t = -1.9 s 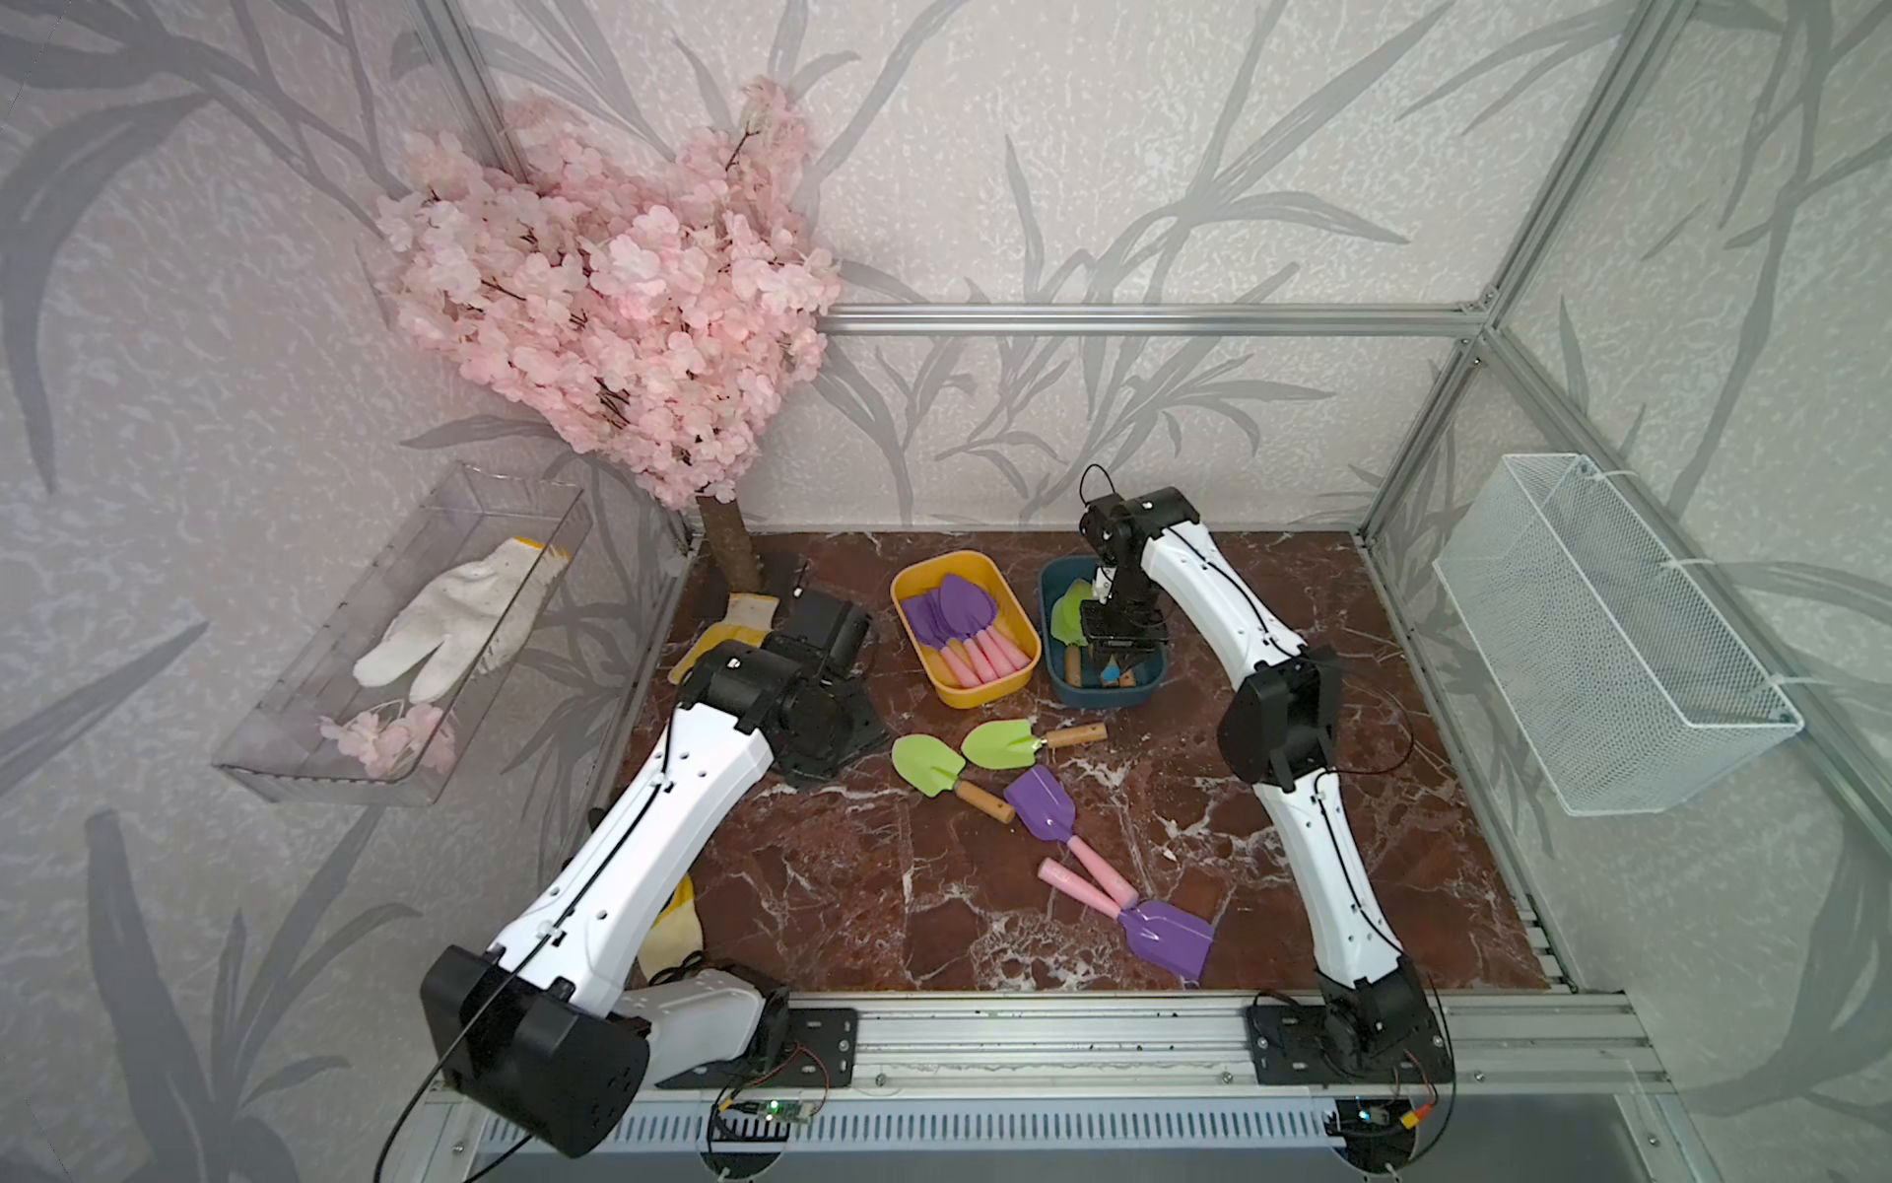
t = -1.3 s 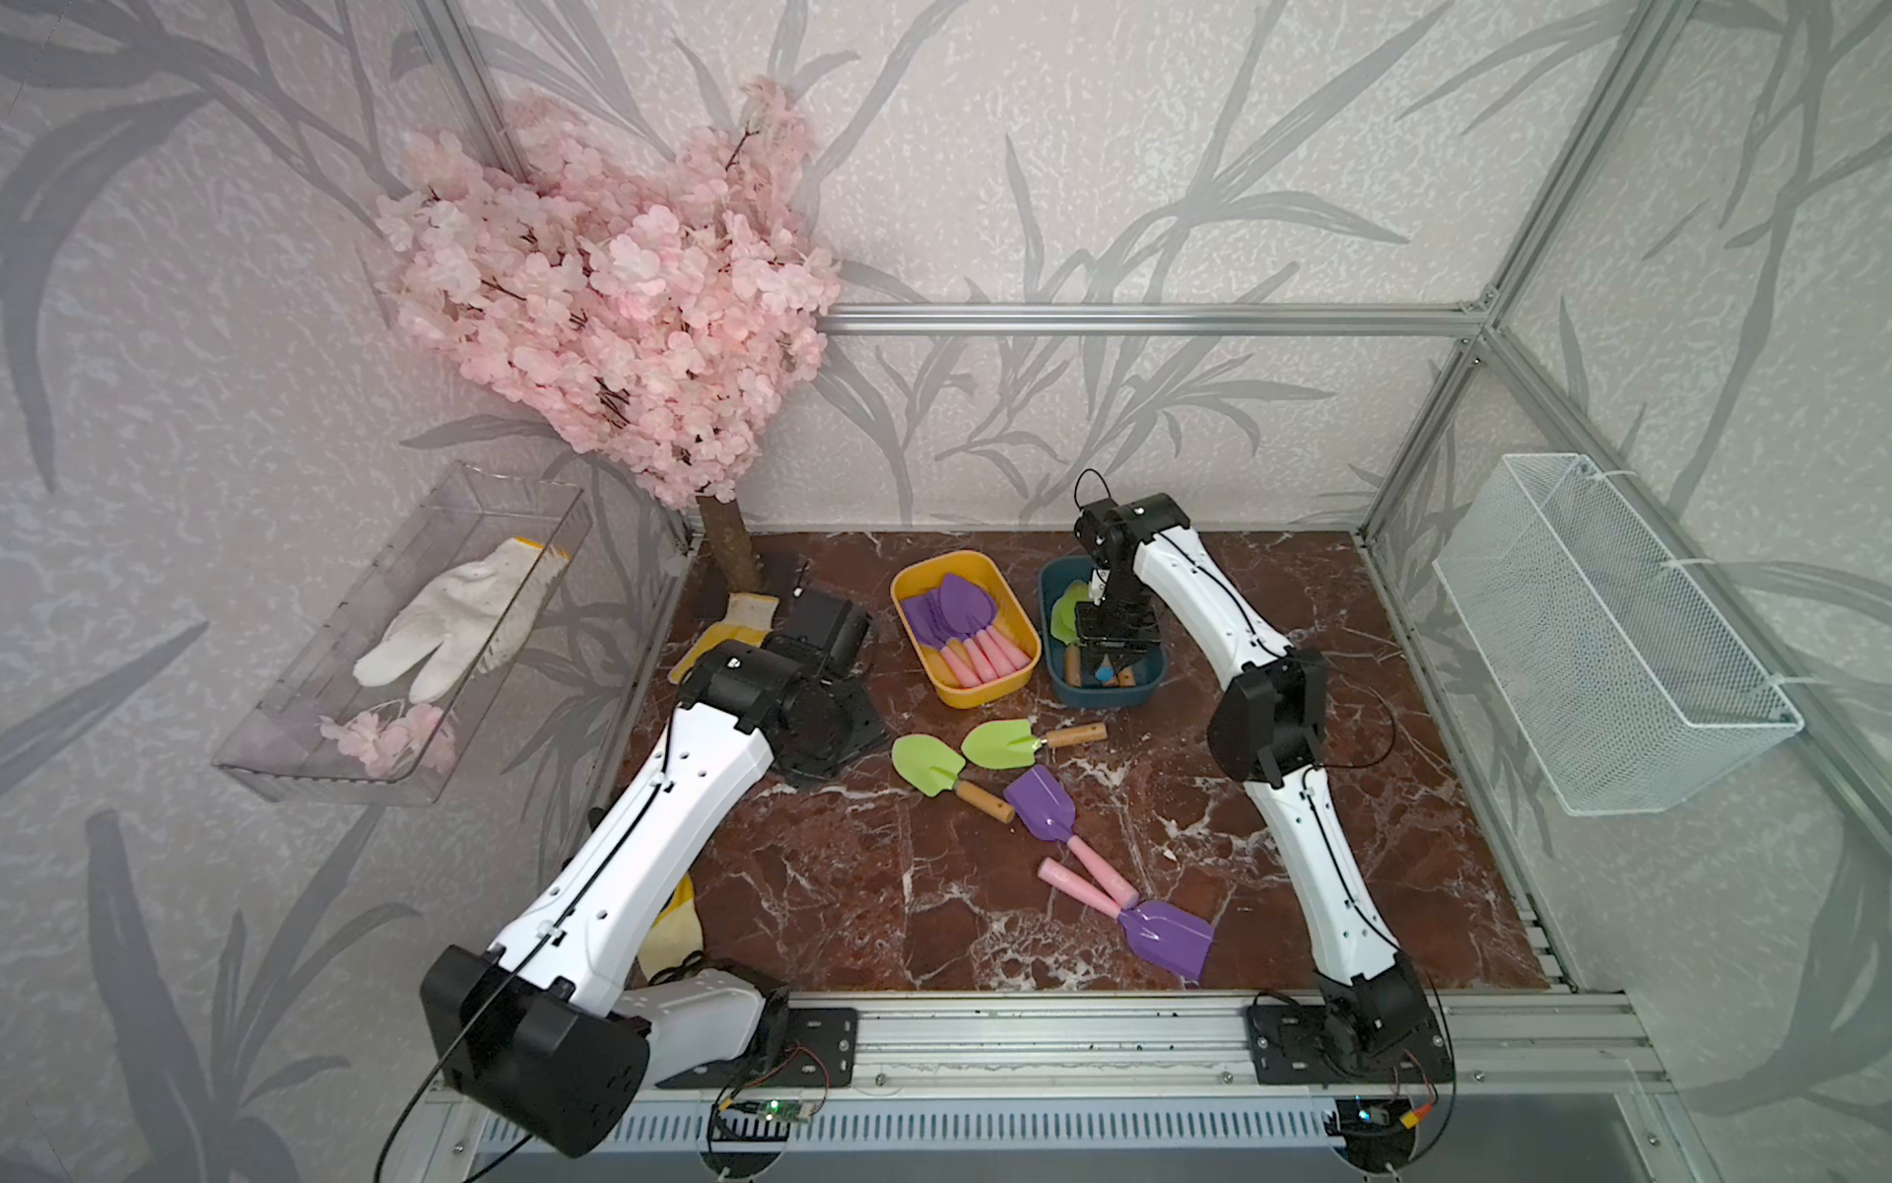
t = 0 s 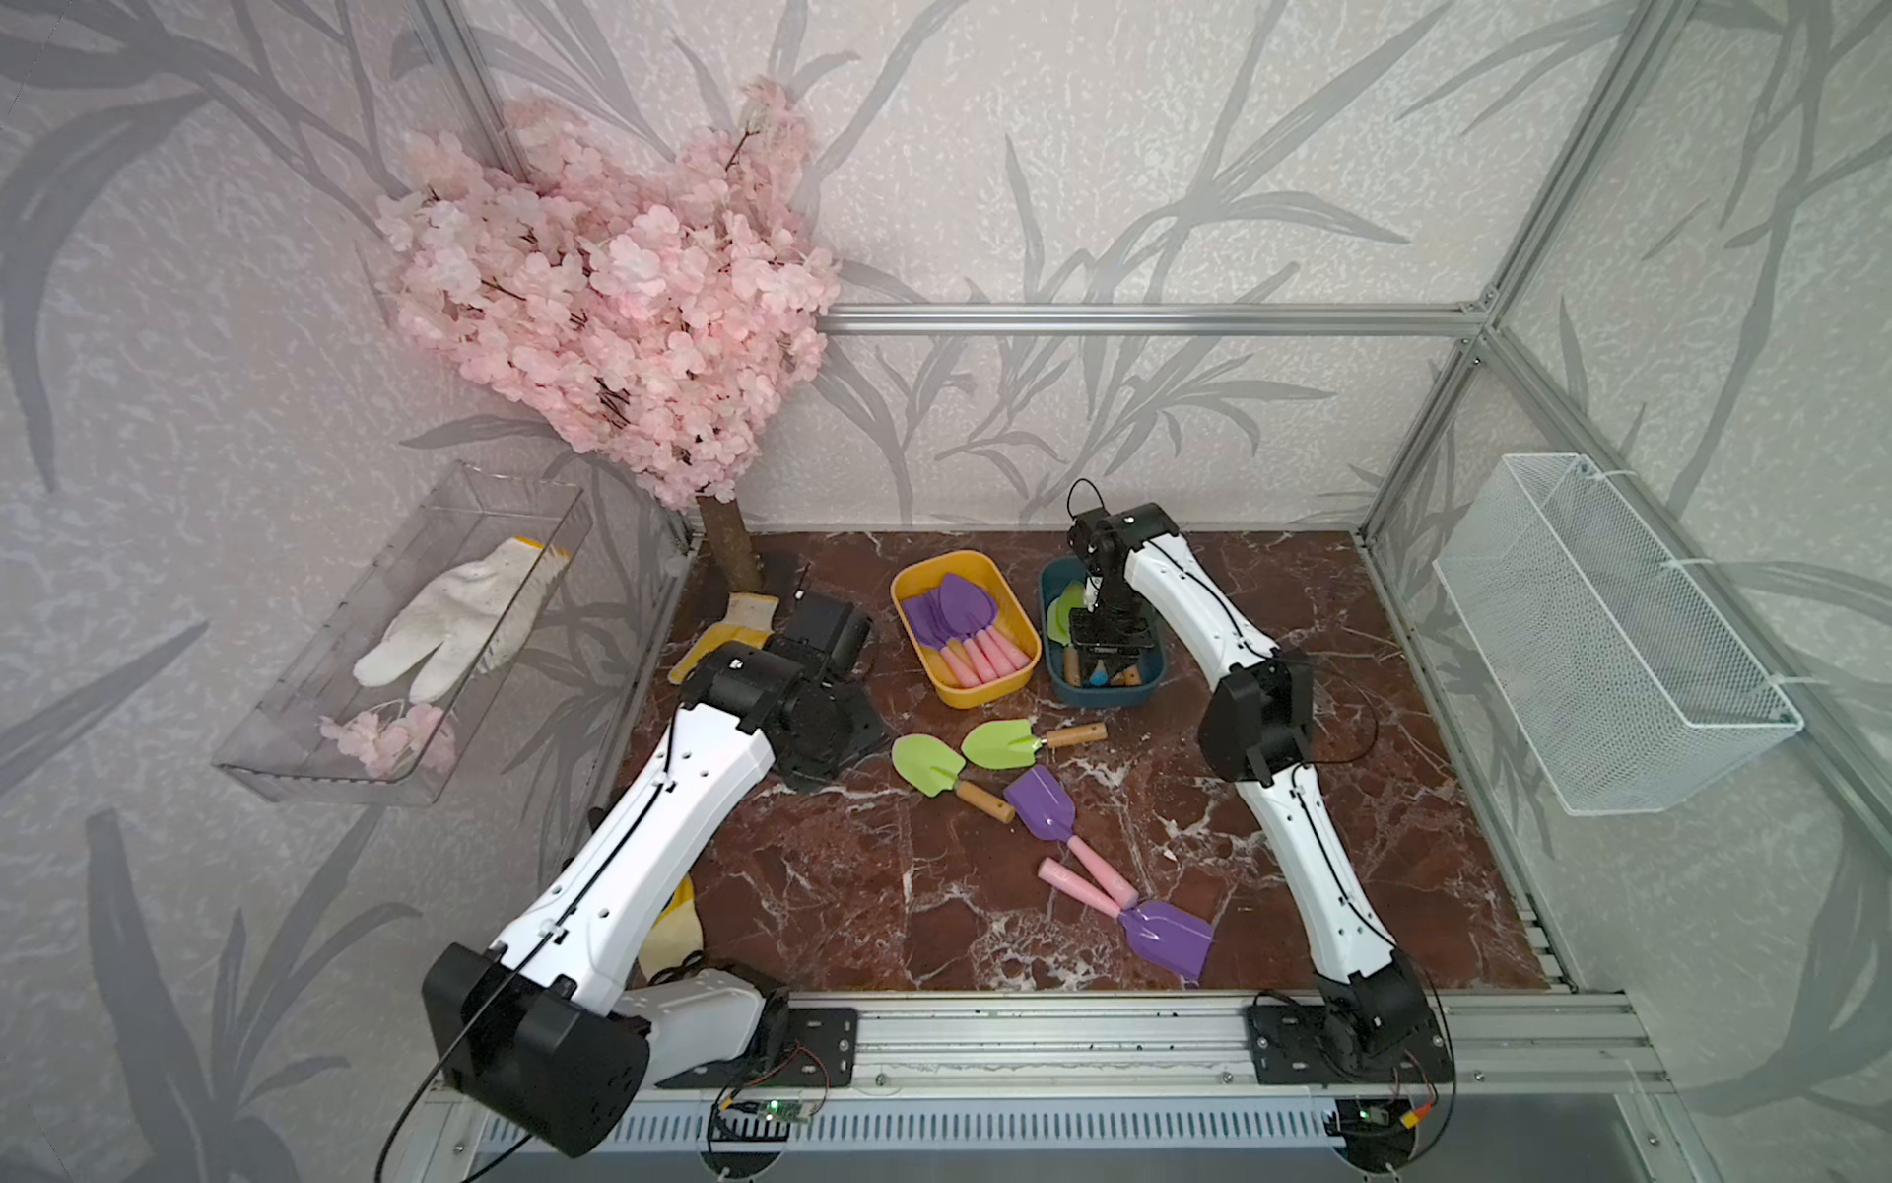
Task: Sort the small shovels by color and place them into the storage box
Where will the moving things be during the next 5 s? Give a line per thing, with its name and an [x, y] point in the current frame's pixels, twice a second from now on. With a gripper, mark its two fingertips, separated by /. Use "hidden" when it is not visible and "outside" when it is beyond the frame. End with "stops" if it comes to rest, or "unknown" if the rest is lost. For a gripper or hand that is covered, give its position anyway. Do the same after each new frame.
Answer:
robot's left gripper: [831, 765]/[875, 738] [830, 767]/[874, 741] [830, 768]/[874, 741] [829, 768]/[874, 741] [829, 769]/[873, 742] [826, 772]/[870, 745] [824, 779]/[868, 752] [852, 808]/[898, 783] [899, 825]/[939, 791] [925, 838]/[961, 802] [996, 874]/[1034, 842]
robot's right gripper: [1084, 675]/[1102, 676] [1083, 678]/[1102, 678] [1081, 681]/[1102, 682] [1079, 684]/[1101, 685] [1077, 676]/[1105, 676] [1096, 609]/[1131, 611] [1162, 647]/[1201, 647] [1188, 795]/[1225, 797] stops

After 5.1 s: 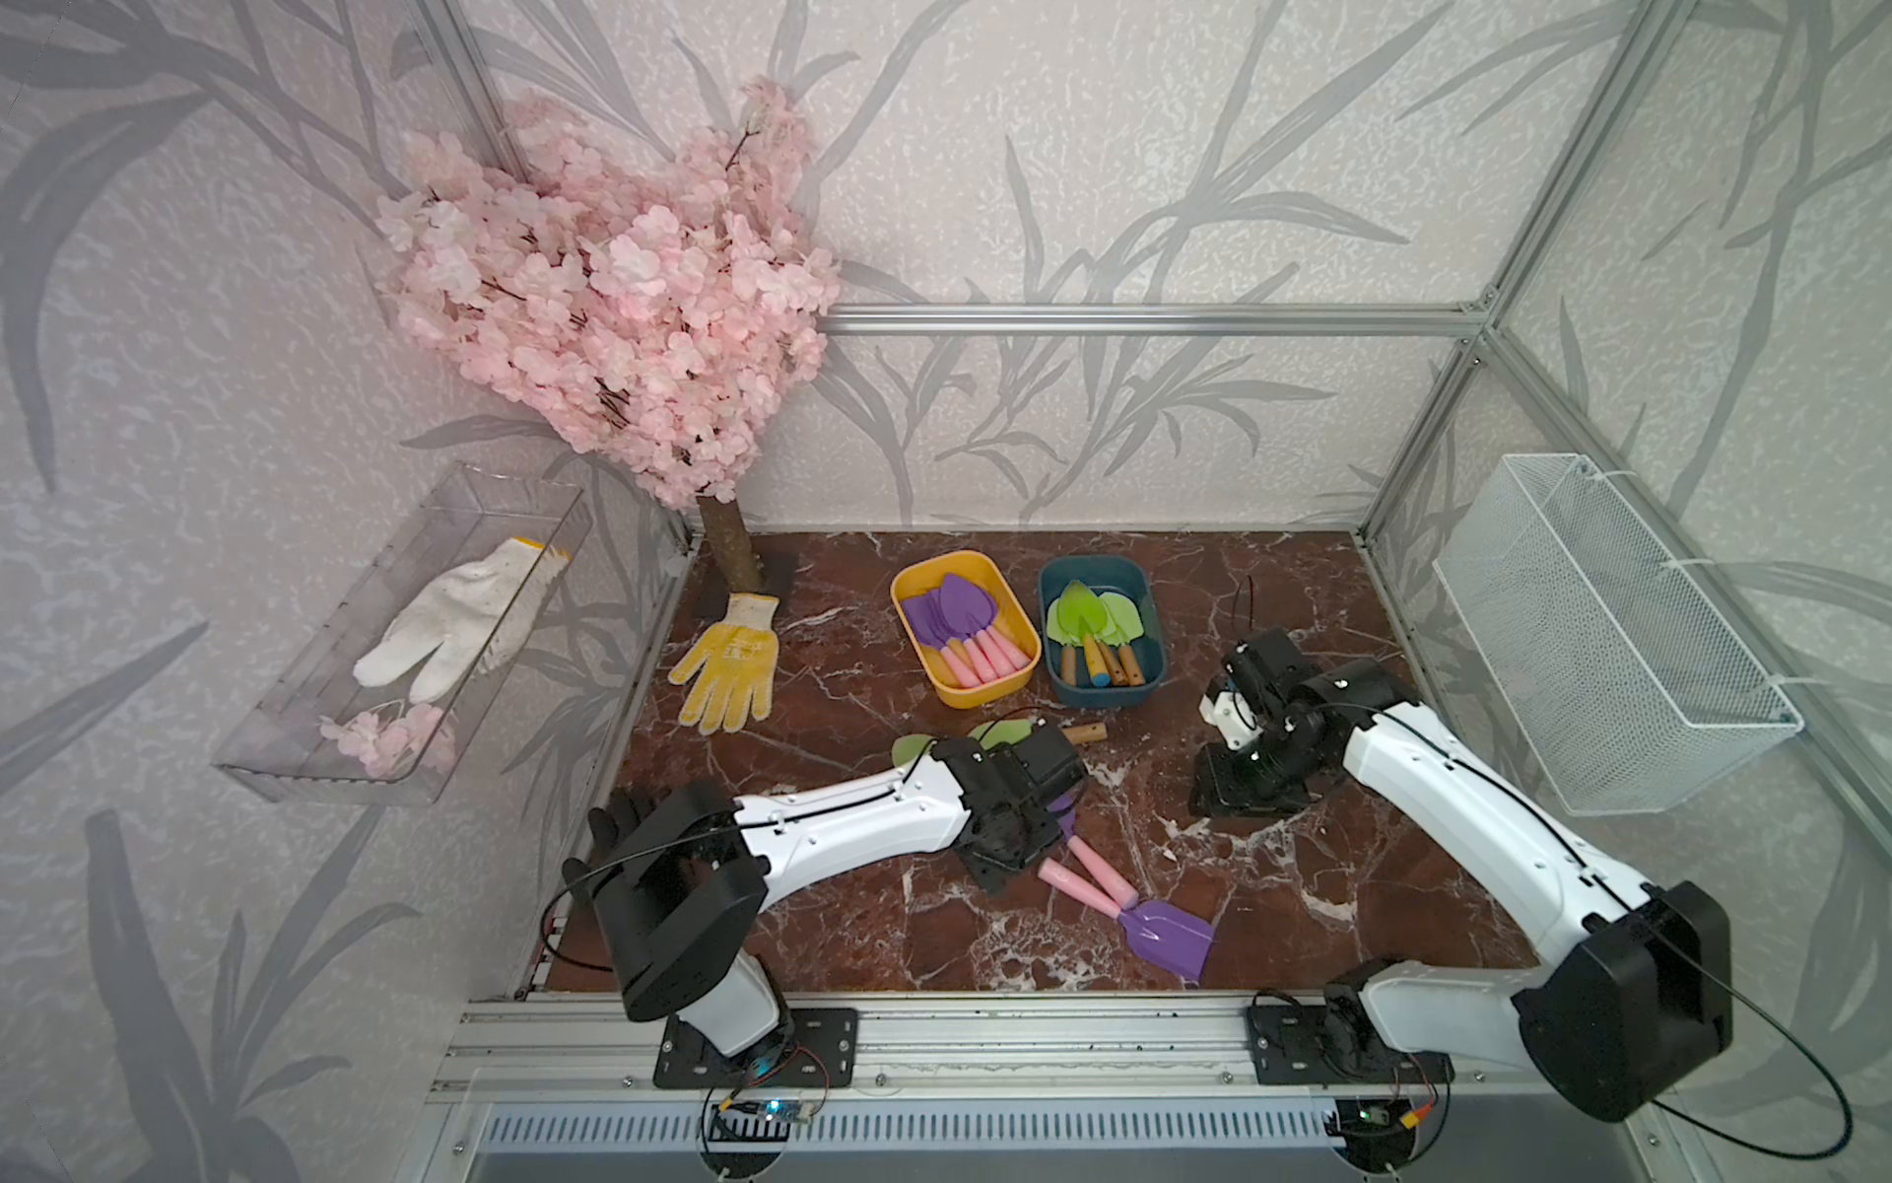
purple shovel with pink handle: [1138, 923] [1138, 923] [1138, 923] [1138, 923] [1138, 923] [1136, 926] [1132, 931] [1118, 952] [1101, 952] [1040, 922] [953, 887]
robot's left gripper: [1002, 876]/[1040, 844] [1032, 888]/[1068, 857] [1044, 891]/[1077, 859] [1039, 903]/[1072, 872] [1042, 901]/[1072, 874] [1043, 904]/[1071, 878] [1046, 904]/[1069, 883] [1050, 901]/[1066, 887] [1042, 895]/[1057, 882] [950, 883]/[960, 863] [862, 877]/[870, 857]

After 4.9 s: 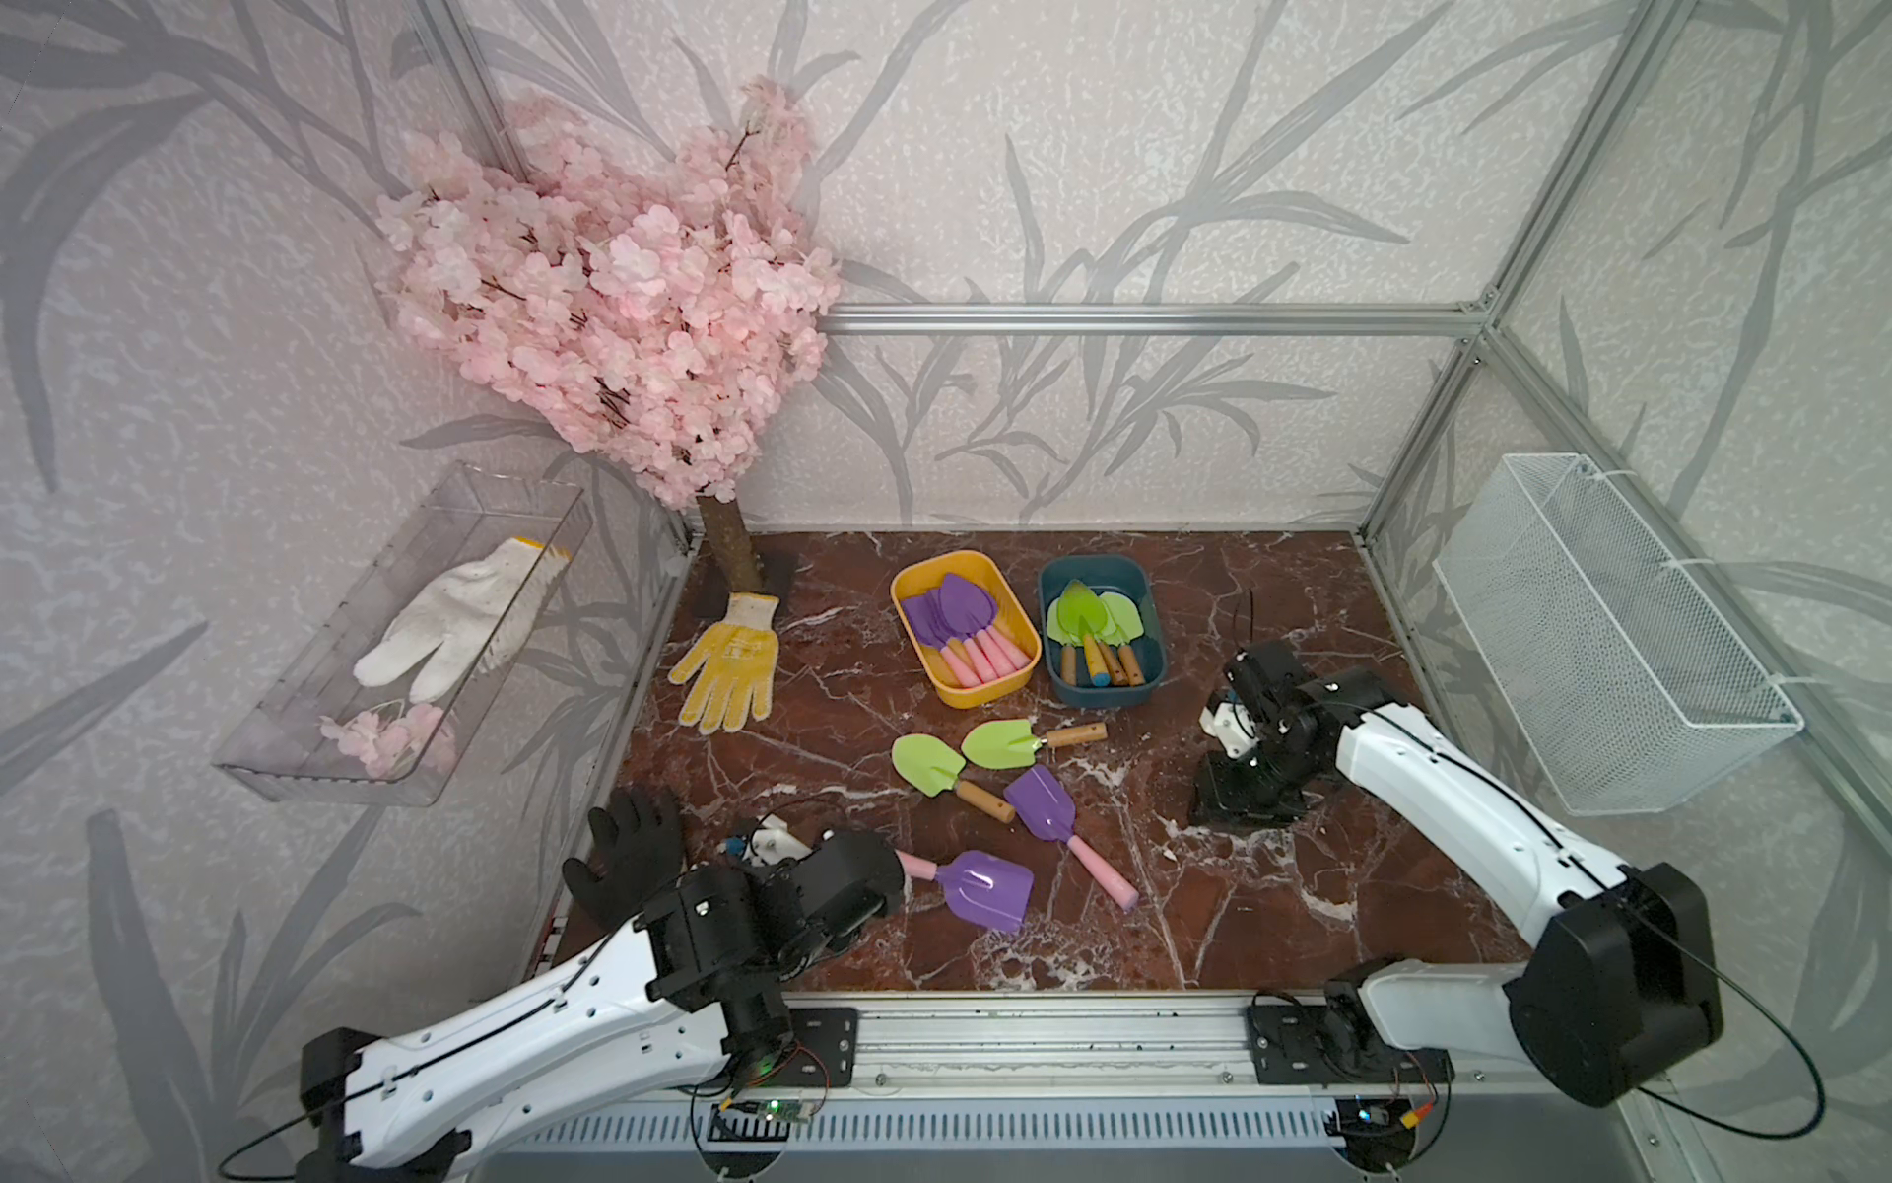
purple shovel with pink handle: [958, 881] [937, 913] [966, 900] [1005, 846] [1015, 820] [1025, 794] [1029, 791] [1032, 790] [1032, 780] [1051, 757] [1063, 762]
robot's left gripper: [870, 865]/[877, 846] [850, 898]/[859, 879] [880, 887]/[887, 868] [918, 836]/[922, 817] [925, 802]/[927, 783] [937, 791]/[938, 772] [943, 790]/[944, 771] [947, 789]/[948, 770] [938, 797]/[943, 723] [876, 801]/[940, 755] [892, 751]/[955, 798]
robot's right gripper: [1190, 820]/[1226, 823] [1188, 817]/[1225, 820] [1165, 794]/[1196, 799] [1117, 789]/[1133, 790] [1102, 796]/[1116, 795] [1093, 797]/[1109, 797] [1082, 799]/[1091, 797] [1082, 792]/[1083, 791] [1086, 790]/[1087, 790] [1111, 748]/[1112, 748] [1118, 770]/[1119, 770]

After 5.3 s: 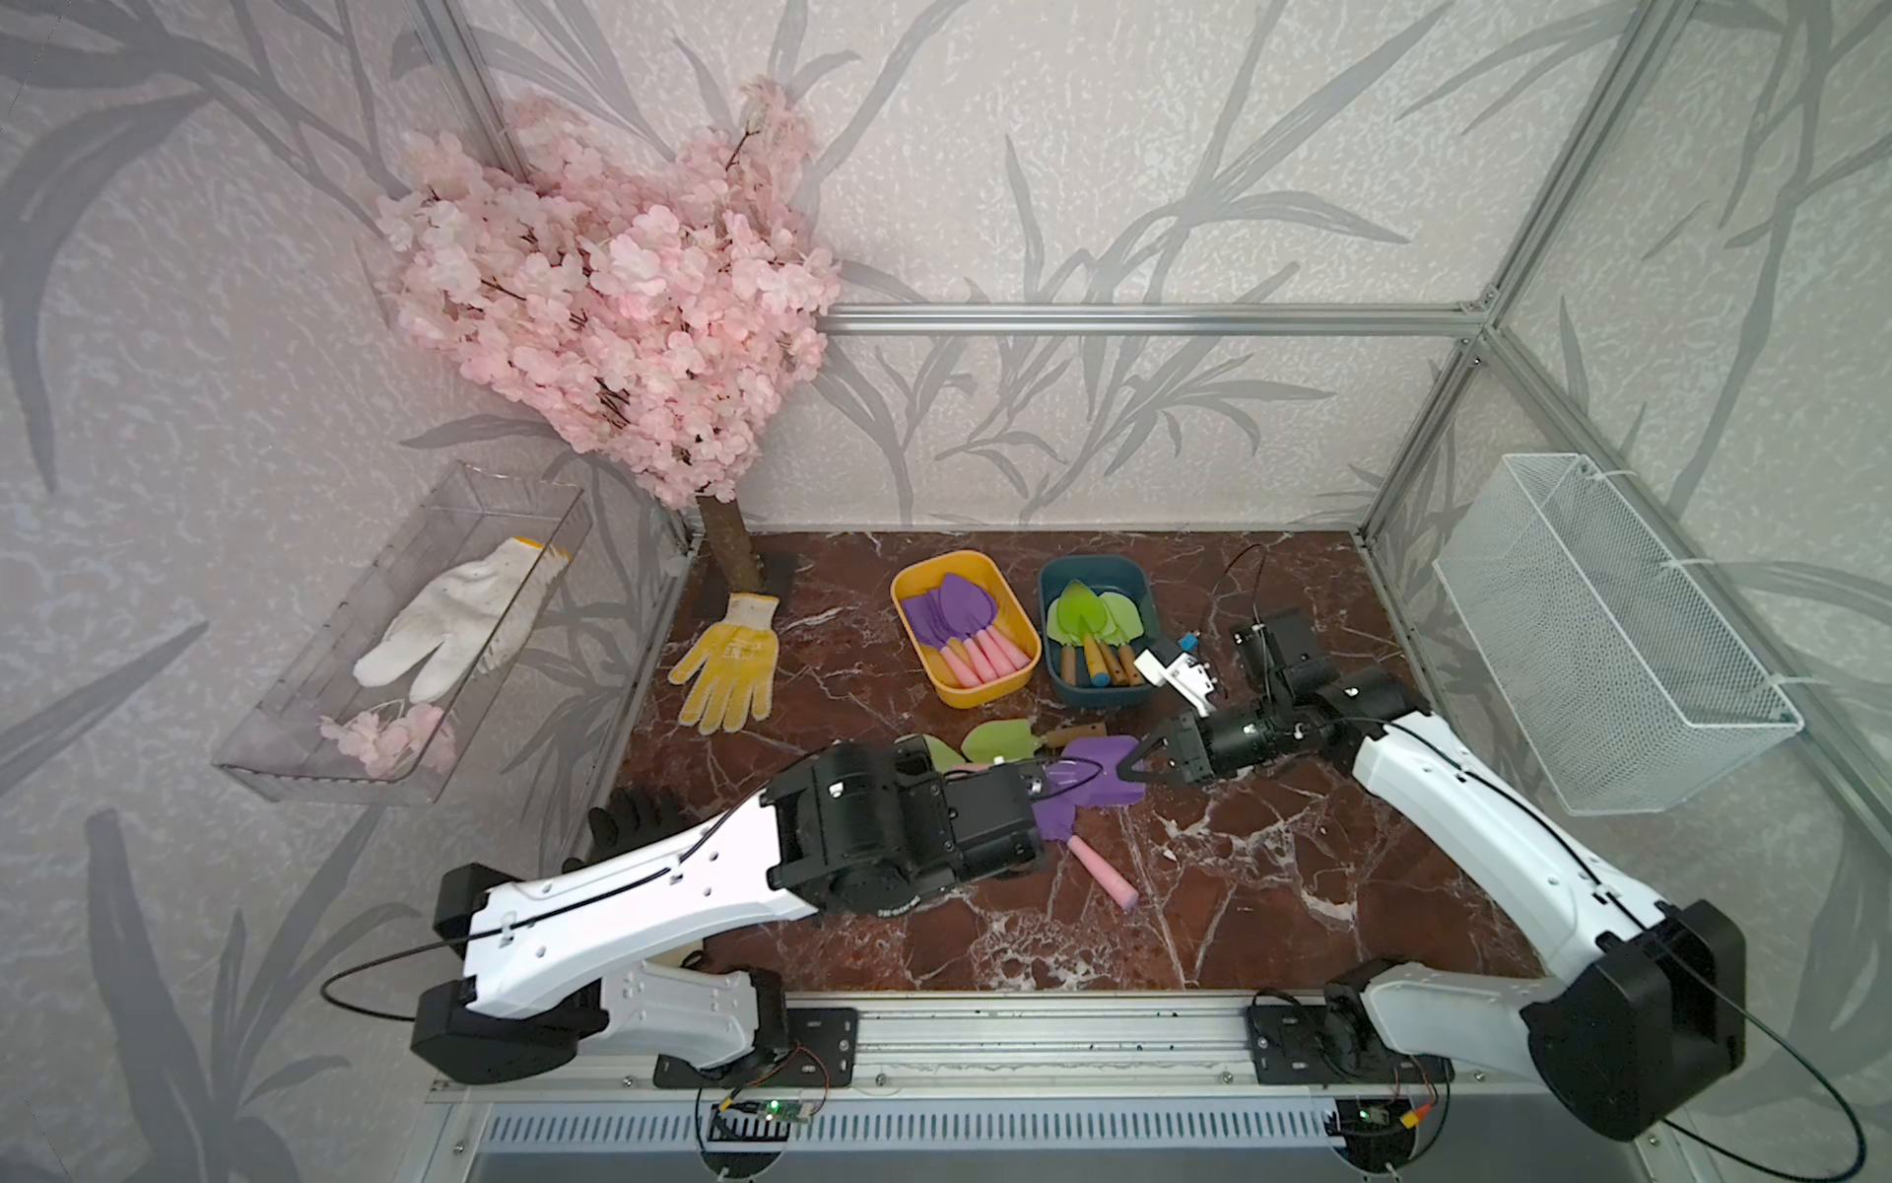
purple shovel with pink handle: [1070, 772] [1064, 782] [1064, 791] [1061, 793] [1053, 793] [1046, 793] [1023, 701] [987, 541] [970, 545] [967, 595] [968, 613]
robot's left gripper: [906, 765]/[934, 846] [946, 765]/[951, 849] [965, 764]/[970, 833] [961, 786]/[964, 813] [961, 788]/[964, 811] [945, 789]/[948, 812] [952, 731]/[962, 752] [1020, 614]/[1041, 621] [960, 619]/[979, 614] [970, 633]/[986, 625] [978, 644]/[992, 636]
robot's right gripper: [1119, 772]/[1120, 772] [1113, 781]/[1114, 781] [1111, 793]/[1112, 793] [1111, 793]/[1112, 793] [1109, 792]/[1114, 792] [1115, 742]/[1126, 744] [1169, 699]/[1192, 706] [1172, 719]/[1195, 729] [1165, 730]/[1187, 742] stops

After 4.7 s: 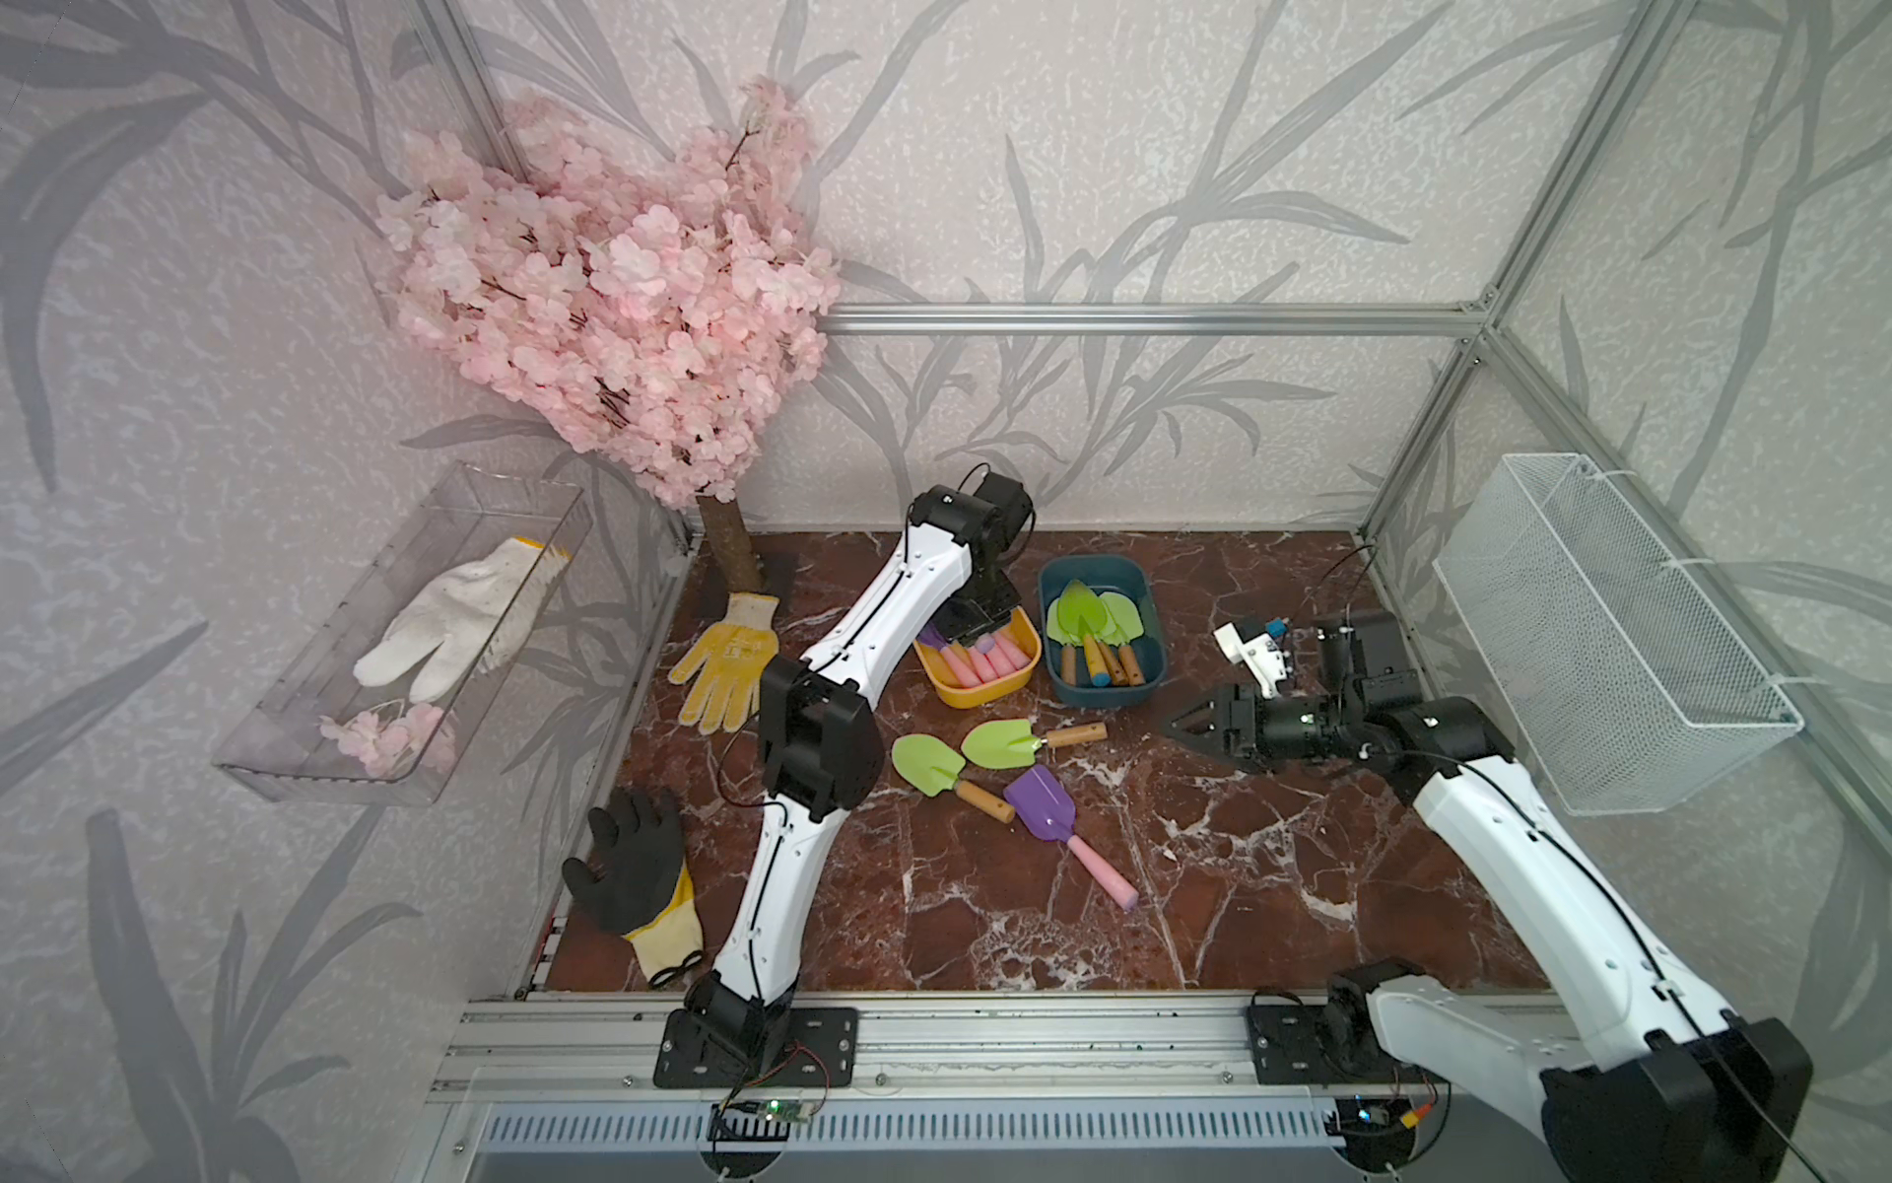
robot's left gripper: [973, 640]/[988, 632] [978, 653]/[993, 645] [981, 667]/[995, 660] [980, 663]/[996, 658] [977, 665]/[993, 663] [965, 676]/[981, 675] stops

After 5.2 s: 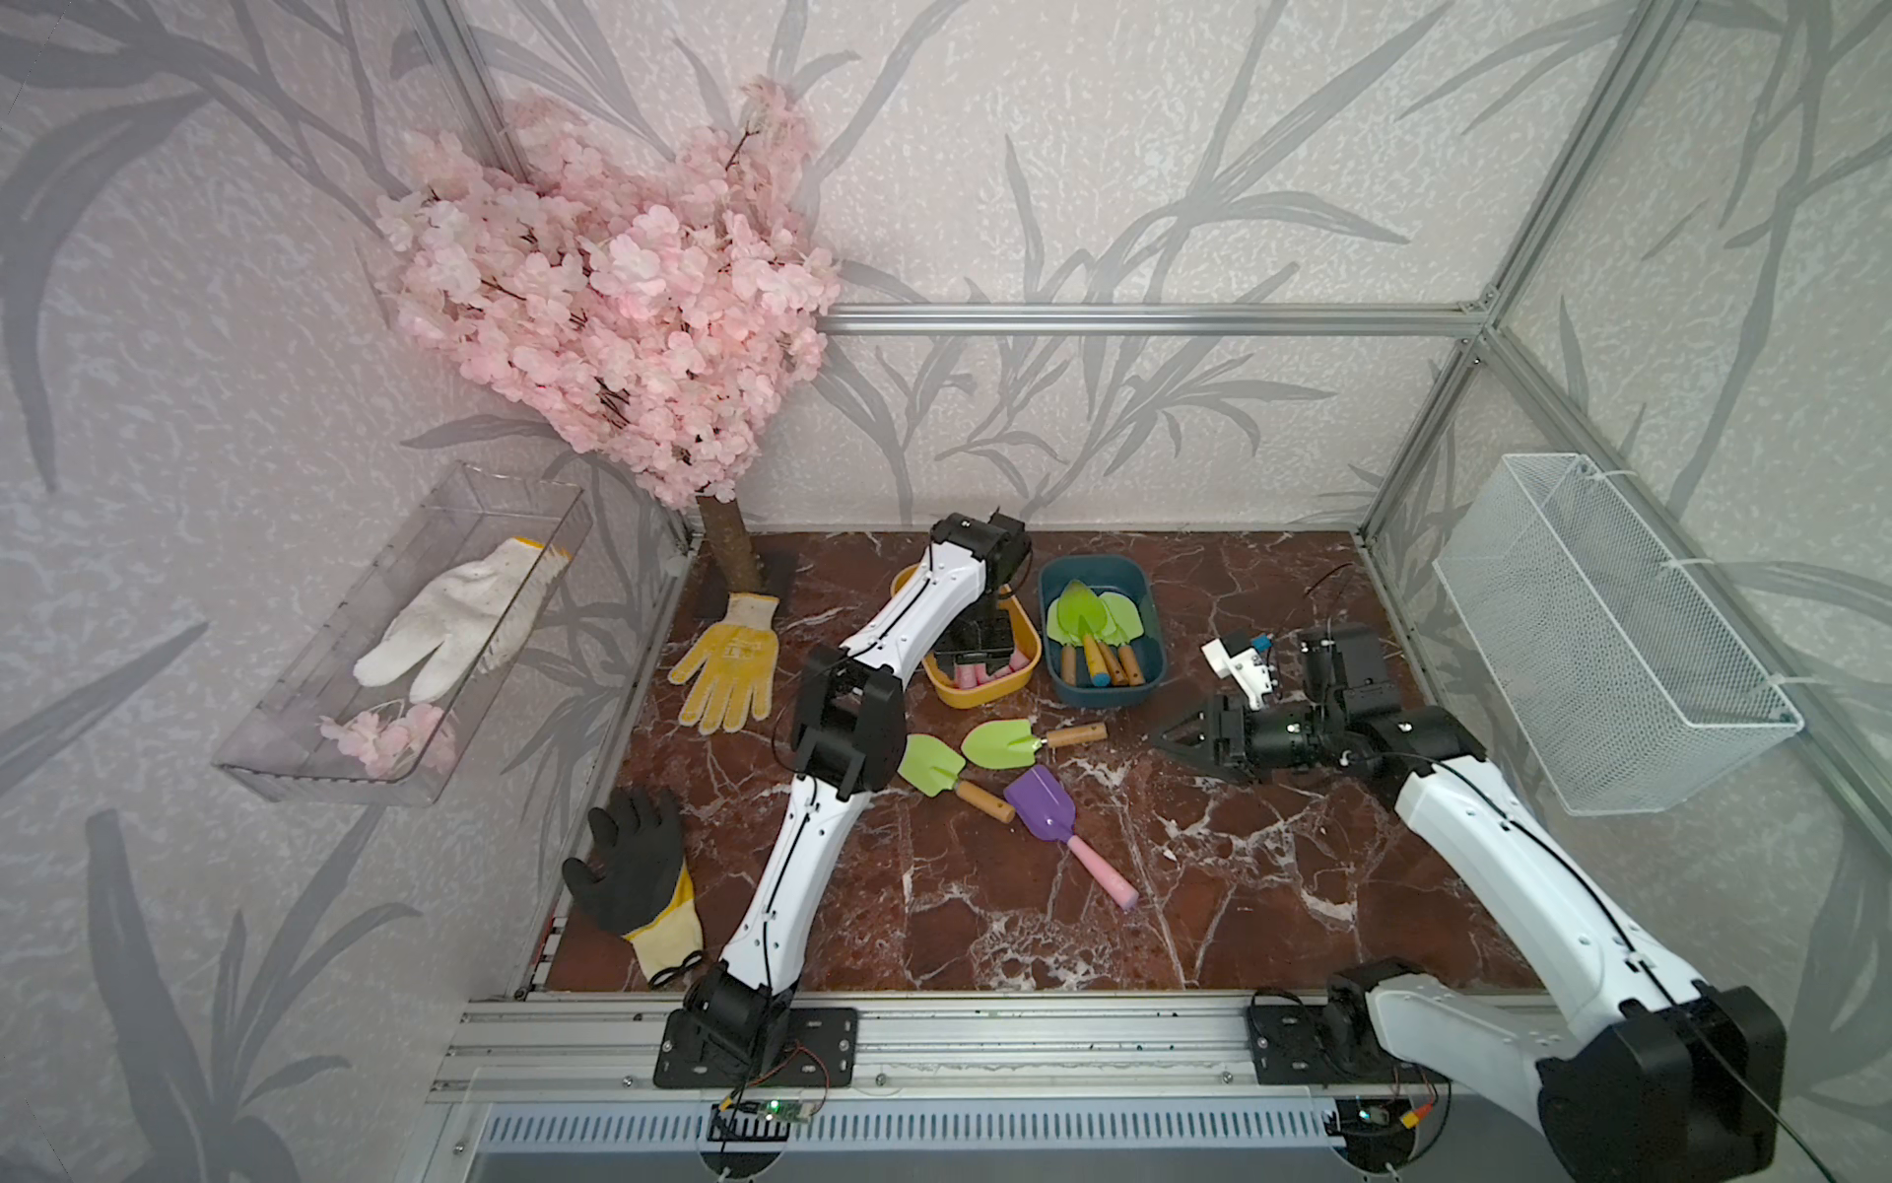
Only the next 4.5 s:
purple shovel with pink handle: [1067, 828] [1067, 828] [1067, 828] [1067, 828] [1067, 828] [1067, 828] [1066, 828] [1067, 825] [1062, 797] [1042, 742]
robot's left gripper: [955, 673]/[988, 670] [949, 597]/[995, 590] [843, 676]/[897, 664] [774, 740]/[832, 717] [769, 746]/[827, 722] [755, 752]/[813, 727] [749, 757]/[808, 731] stops
robot's right gripper: [1149, 737]/[1166, 752] [1160, 751]/[1188, 756] [1135, 836]/[1169, 824] [1111, 892]/[1146, 870] [1104, 900]/[1138, 877] [1102, 902]/[1132, 880] [1102, 898]/[1125, 882] [1106, 892]/[1122, 881] [1105, 885]/[1122, 873] [1096, 842]/[1113, 830]

